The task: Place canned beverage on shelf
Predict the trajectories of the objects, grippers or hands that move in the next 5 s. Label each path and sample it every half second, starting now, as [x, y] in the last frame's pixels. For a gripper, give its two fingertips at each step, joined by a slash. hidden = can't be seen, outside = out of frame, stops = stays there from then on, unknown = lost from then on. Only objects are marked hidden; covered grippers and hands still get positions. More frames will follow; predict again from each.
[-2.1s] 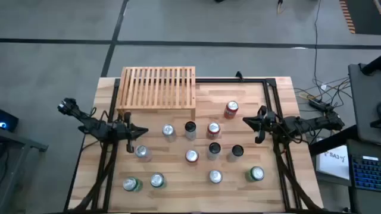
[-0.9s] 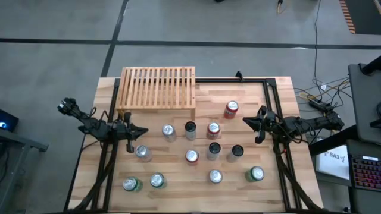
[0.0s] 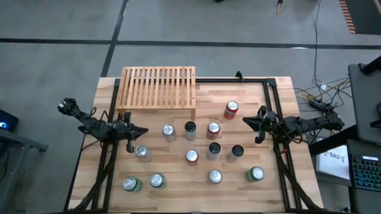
robot's left gripper: [148, 130]/[148, 130] [145, 126]/[145, 126] [137, 118]/[137, 118] [135, 115]/[135, 115] [131, 120]/[131, 120] [141, 125]/[141, 125] [155, 136]/[155, 136] [158, 138]/[158, 138] [160, 136]/[160, 136] [158, 123]/[158, 123] [156, 120]/[156, 120]
robot's right gripper: [240, 121]/[240, 121] [240, 121]/[240, 121] [241, 120]/[241, 120] [245, 115]/[245, 115] [238, 114]/[238, 114] [234, 112]/[234, 112] [245, 116]/[245, 116] [244, 127]/[244, 127] [243, 128]/[243, 128] [239, 129]/[239, 129] [235, 143]/[235, 143]

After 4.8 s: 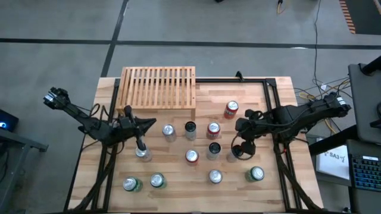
robot's right gripper: [236, 137]/[236, 137] [245, 150]/[245, 150] [261, 165]/[261, 165] [269, 155]/[269, 155] [266, 158]/[267, 157] [259, 168]/[269, 162] [255, 172]/[268, 166] [253, 176]/[266, 170] [251, 177]/[265, 171] stops

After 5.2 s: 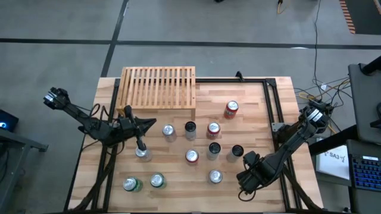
green soda can: hidden hidden hidden [242, 180] [229, 173] [215, 157] [205, 137] [199, 114] [193, 100] [189, 94] [188, 94]
robot's right gripper: [250, 178]/[262, 171] [253, 177]/[263, 171] [259, 176]/[270, 170] [255, 182]/[265, 174] [231, 174]/[238, 163] [217, 164]/[220, 151] [211, 141]/[213, 128] [204, 117]/[207, 105] [198, 99]/[200, 87] [193, 97]/[195, 85] [186, 96]/[188, 84]

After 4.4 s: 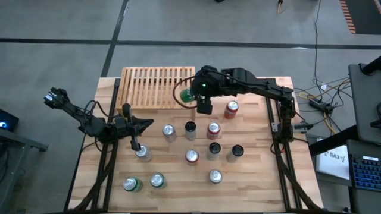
robot's left gripper: [154, 121]/[154, 121] [153, 120]/[153, 120] [153, 120]/[153, 120] [153, 121]/[153, 121] [159, 125]/[159, 125] [161, 126]/[161, 126] [167, 116]/[168, 118] [166, 106]/[172, 115] stops
robot's right gripper: [195, 97]/[197, 85] [186, 96]/[188, 84] stops

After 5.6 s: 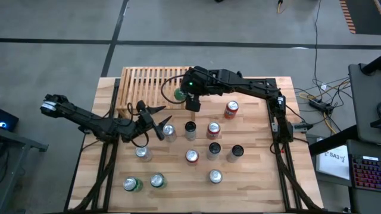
robot's left gripper: [166, 107]/[171, 115] [166, 107]/[171, 115] [166, 107]/[171, 115] [166, 107]/[171, 115] [172, 115]/[175, 121] [172, 118]/[172, 118] [173, 98]/[173, 98] [172, 95]/[172, 95] [172, 101]/[172, 101] [170, 98]/[170, 98] [171, 98]/[171, 98]
robot's right gripper: [186, 97]/[189, 84] [185, 96]/[188, 83] [183, 95]/[186, 81] [184, 91]/[189, 77] [189, 107]/[192, 96] [188, 116]/[189, 112] [192, 98]/[192, 98] [191, 97]/[191, 97] [193, 94]/[193, 94] [190, 93]/[190, 93] [187, 94]/[187, 94]

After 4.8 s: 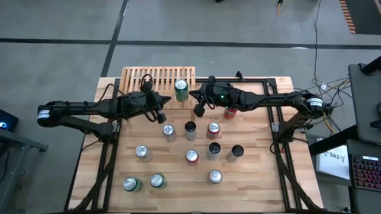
robot's left gripper: [171, 98]/[171, 98] [171, 98]/[171, 98] [171, 98]/[171, 98] [171, 98]/[171, 98] [171, 97]/[171, 97] [171, 97]/[171, 97] [171, 97]/[171, 97] [180, 101]/[180, 101] [186, 96]/[186, 96] [190, 94]/[190, 94] [187, 91]/[187, 91]
robot's right gripper: [188, 93]/[188, 93] [187, 92]/[187, 92] [186, 94]/[186, 94] [187, 88]/[187, 88] [184, 89]/[184, 89] [184, 89]/[184, 89] [187, 84]/[187, 84] [185, 82]/[185, 82] [196, 81]/[196, 81] [200, 84]/[200, 84] [199, 86]/[199, 86]

